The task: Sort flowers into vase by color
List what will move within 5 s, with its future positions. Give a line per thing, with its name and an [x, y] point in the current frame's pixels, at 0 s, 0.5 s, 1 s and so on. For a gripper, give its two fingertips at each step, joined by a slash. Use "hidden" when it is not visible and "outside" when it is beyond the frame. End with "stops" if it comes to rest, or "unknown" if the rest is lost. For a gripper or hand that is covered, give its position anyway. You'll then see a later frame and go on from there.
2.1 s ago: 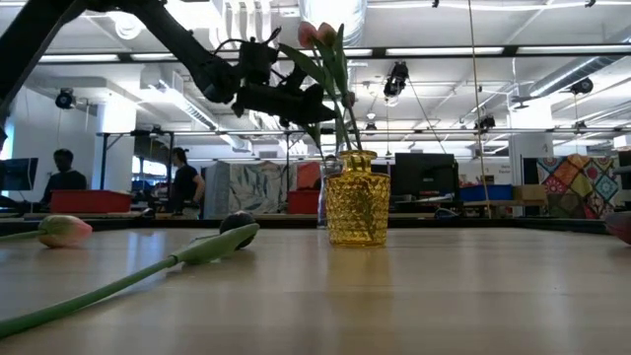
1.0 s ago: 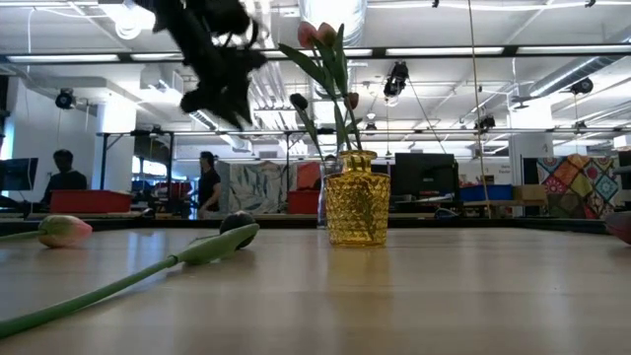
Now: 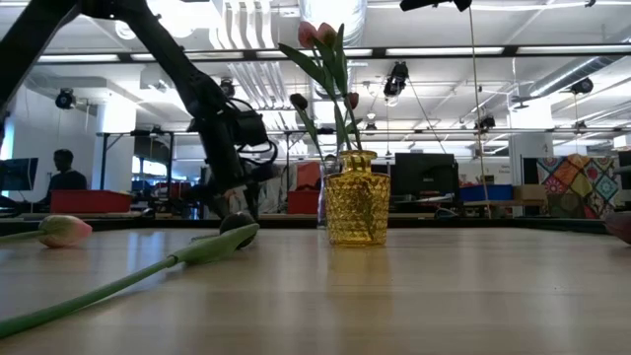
pink tulip: [212, 234] [214, 229] [235, 153] [266, 81] [300, 25] [318, 15] [324, 36] [331, 57] [337, 74] [334, 85] [316, 89]
robot's left gripper: [234, 229]/[254, 223] [236, 230]/[237, 230] [245, 157]/[245, 157] [265, 7]/[265, 7] outside outside outside outside [327, 17]/[327, 17] [330, 26]/[336, 13] [302, 7]/outside
robot's right gripper: [401, 10]/[401, 10] [402, 11]/[402, 12] [404, 3]/[404, 4] outside outside stops

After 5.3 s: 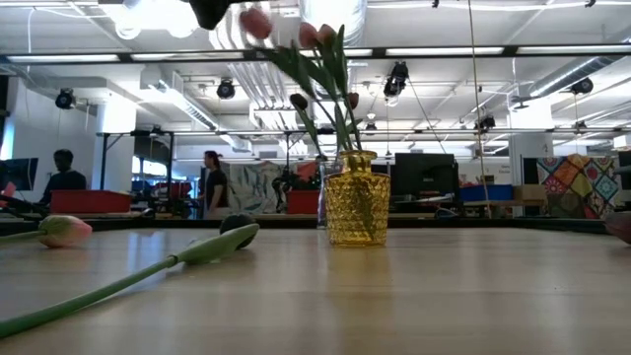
dark purple tulip: [163, 264] [163, 264] [163, 264] [157, 256] [151, 245] [144, 235] [148, 163] [167, 88] [238, 68] [290, 61] [299, 78]
robot's left gripper: outside outside [204, 84]/[222, 69] [197, 207]/[237, 196] [184, 264]/[227, 258] [189, 251]/[191, 251] [189, 118]/[189, 118] [192, 70]/[192, 70] [247, 58]/[247, 58] [295, 41]/[295, 41] [317, 45]/[317, 45]

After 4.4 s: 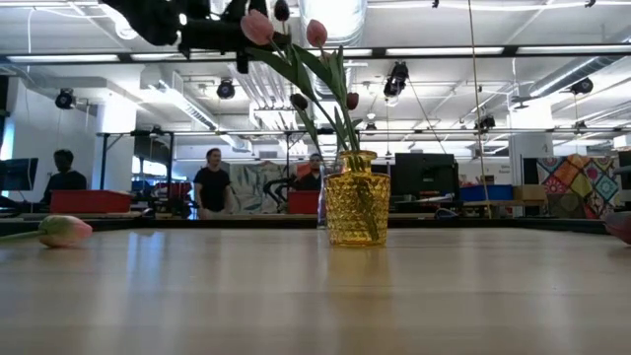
dark purple tulip: [288, 57] [297, 74] [307, 92] [314, 112] [323, 127] [336, 130] [349, 133] stops
robot's left gripper: [289, 41]/[289, 41] [312, 43]/[312, 43] [321, 59]/[321, 59] [320, 86]/[320, 86] [324, 109]/[325, 108] [332, 113]/[335, 110] [331, 110]/[333, 107] [315, 92]/[317, 89] [271, 66]/[276, 61] [179, 49]/[186, 42] [82, 82]/[94, 79]
robot's right gripper: outside outside outside outside outside outside outside outside [420, 4]/[420, 4] [449, 6]/[449, 6] outside

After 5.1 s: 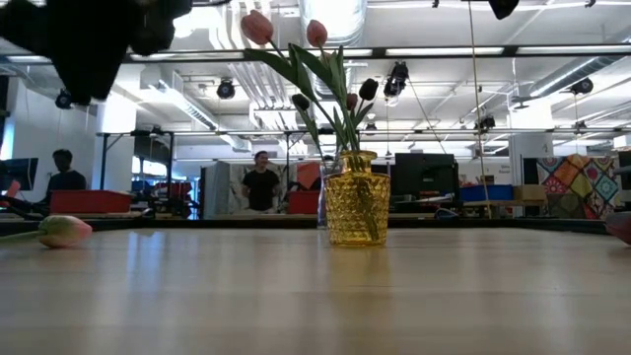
pink and green tulip: [51, 233] [51, 233] [46, 233] [52, 233] [55, 233] [79, 215] hidden hidden hidden [374, 69] [366, 69]
robot's left gripper: [83, 103]/[95, 100] outside/[24, 194] outside/[10, 238] outside/[5, 227] [3, 250]/[24, 249] [82, 225]/[83, 225] outside outside outside outside outside

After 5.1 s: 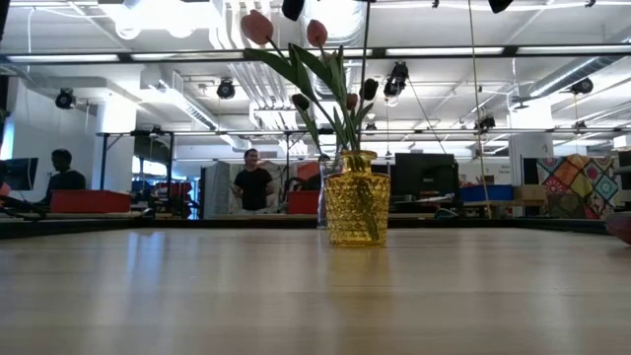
pink and green tulip: [364, 69] [355, 71] [349, 92] [373, 92] [380, 91] stops
dark red tulip: [620, 227] [620, 227] [620, 227] [620, 227] [620, 227] [620, 227] [620, 227] [620, 227] [620, 227] [618, 225] [609, 219]
robot's left gripper: outside [368, 14]/[369, 14] [367, 46]/[368, 46] [364, 29]/[372, 18] outside outside outside [268, 11]/[268, 11] [240, 18]/[240, 18] [223, 19]/[223, 19] [220, 22]/[220, 22]
robot's right gripper: outside outside outside outside outside [457, 42]/[457, 42] [504, 93]/[504, 94] [595, 129]/[609, 135] outside outside outside

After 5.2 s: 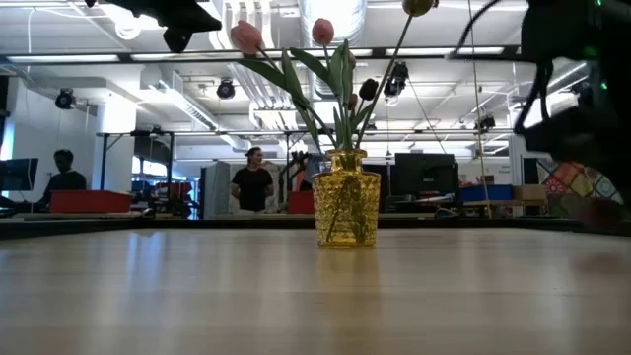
dark red tulip: [605, 216] [506, 122] [411, 65] [361, 54] [339, 76] [322, 95] [323, 106] [305, 144] stops
robot's left gripper: [220, 25]/[220, 25] [233, 41]/[233, 41] [248, 44]/[248, 44] [248, 43]/[248, 43] [243, 48]/[243, 48] [241, 50]/[241, 50] [241, 50]/[241, 50] [240, 49]/[240, 49] [250, 86]/[250, 86] [276, 104]/[276, 104] [285, 107]/[285, 107]
robot's right gripper: outside [493, 122]/[494, 122] [387, 39]/[387, 39] [339, 25]/[339, 25] [319, 53]/[320, 53] [315, 72]/[315, 72] [317, 88]/[319, 89] [320, 83]/[326, 87] [320, 49]/[320, 49] [332, 40]/[332, 41] [339, 25]/[340, 25]

